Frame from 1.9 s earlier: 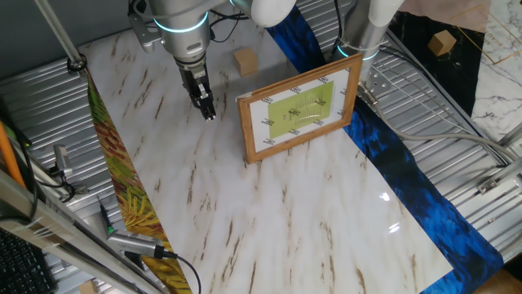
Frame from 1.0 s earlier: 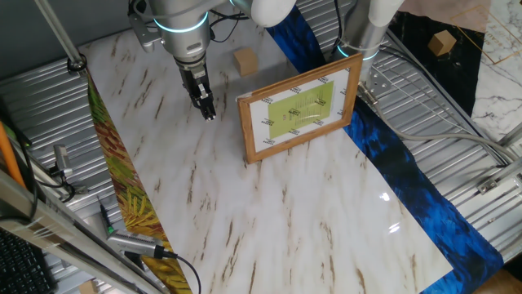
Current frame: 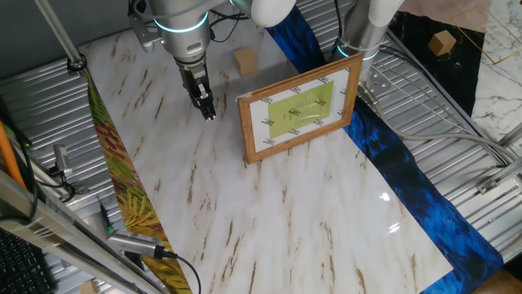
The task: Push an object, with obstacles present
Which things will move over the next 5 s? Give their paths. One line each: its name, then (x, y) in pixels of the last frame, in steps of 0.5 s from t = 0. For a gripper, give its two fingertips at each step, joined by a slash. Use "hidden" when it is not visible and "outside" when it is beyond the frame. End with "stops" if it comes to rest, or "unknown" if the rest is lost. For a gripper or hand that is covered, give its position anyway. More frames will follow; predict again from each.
left gripper: (209, 120)/(212, 117) (209, 118)/(212, 114) (205, 111)/(215, 103) (191, 110)/(203, 100) (175, 110)/(186, 97) (170, 109)/(181, 95) (172, 107)/(182, 92) (187, 92)/(199, 76) (204, 73)/(218, 55) (208, 68)/(222, 49) (207, 69)/(221, 50)
right gripper: outside outside outside outside outside outside (510, 20)/(513, 21) (502, 21)/(506, 22) (493, 20)/(496, 21) (487, 17)/(490, 18) (486, 14)/(489, 14)

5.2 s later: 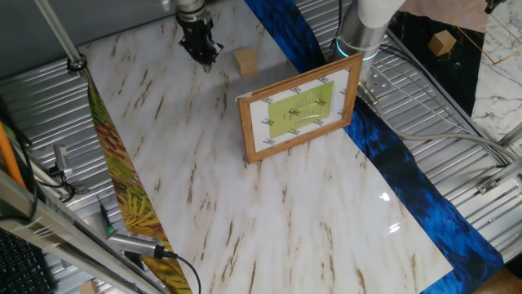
left gripper: (206, 69)/(220, 50) (213, 73)/(222, 53) (235, 68)/(244, 50) (237, 67)/(245, 49) (239, 66)/(247, 47) (240, 56)/(245, 36) (242, 49)/(247, 29) (243, 47)/(248, 28) (243, 47)/(248, 28) (243, 47)/(248, 27) (241, 51)/(246, 32)
right gripper: (486, 12)/(489, 13) (477, 13)/(480, 15) (455, 24)/(458, 26) (449, 22)/(453, 25) (444, 20)/(447, 23) (440, 20)/(443, 22) (440, 20)/(444, 22) (440, 20)/(443, 23) stops

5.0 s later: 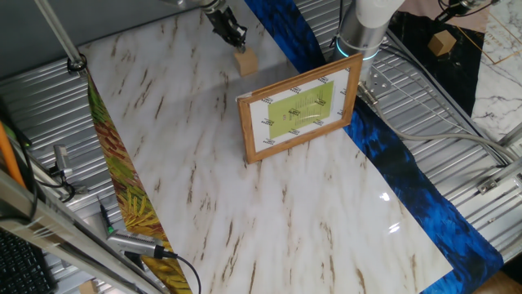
left gripper: (241, 51)/(246, 32) (241, 56)/(245, 38) (241, 60)/(245, 43) (241, 62)/(244, 44) (242, 55)/(244, 37) (243, 49)/(244, 31) (242, 48)/(243, 29) (243, 45)/(245, 26) (244, 42)/(247, 22) (245, 40)/(249, 19) (243, 46)/(247, 26)

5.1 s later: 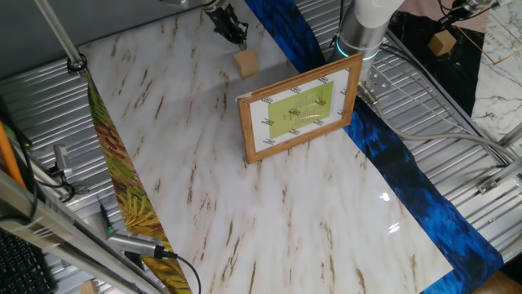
left gripper: (243, 47)/(247, 28) (242, 54)/(246, 33) (242, 53)/(246, 33) (243, 46)/(247, 26) (242, 48)/(246, 27) (242, 50)/(246, 31) (242, 48)/(246, 28) (242, 51)/(245, 30) (241, 56)/(245, 37) (241, 64)/(245, 45) (240, 67)/(244, 48)
right gripper: (438, 23)/(442, 28) (438, 24)/(442, 29) (440, 24)/(444, 29) (443, 23)/(447, 29) (445, 22)/(449, 28) (447, 19)/(450, 25) (456, 18)/(459, 25) (474, 17)/(479, 28) (493, 16)/(498, 29) (492, 11)/(497, 26) (488, 6)/(492, 20)

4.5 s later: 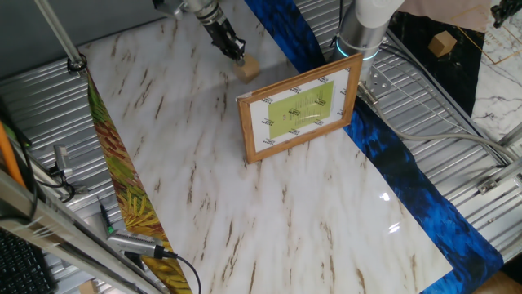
left gripper: (241, 64)/(245, 45) (240, 67)/(244, 48) (240, 71)/(244, 52) (240, 72)/(244, 53) (240, 71)/(244, 52) (240, 69)/(244, 50) (241, 69)/(245, 51) (241, 73)/(245, 55) (241, 75)/(244, 56) (241, 72)/(244, 53) (240, 67)/(243, 48)
right gripper: (492, 11)/(497, 26) (488, 6)/(492, 20) (488, 4)/(491, 17) (489, 4)/(492, 17) (490, 6)/(492, 19) stops

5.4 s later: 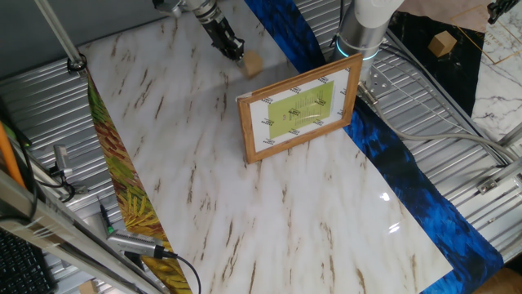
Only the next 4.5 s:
left gripper: (239, 63)/(243, 43) (239, 61)/(243, 41) (239, 62)/(244, 42) (239, 59)/(243, 39) (240, 50)/(242, 30) (241, 47)/(242, 26) (241, 50)/(241, 30) stops

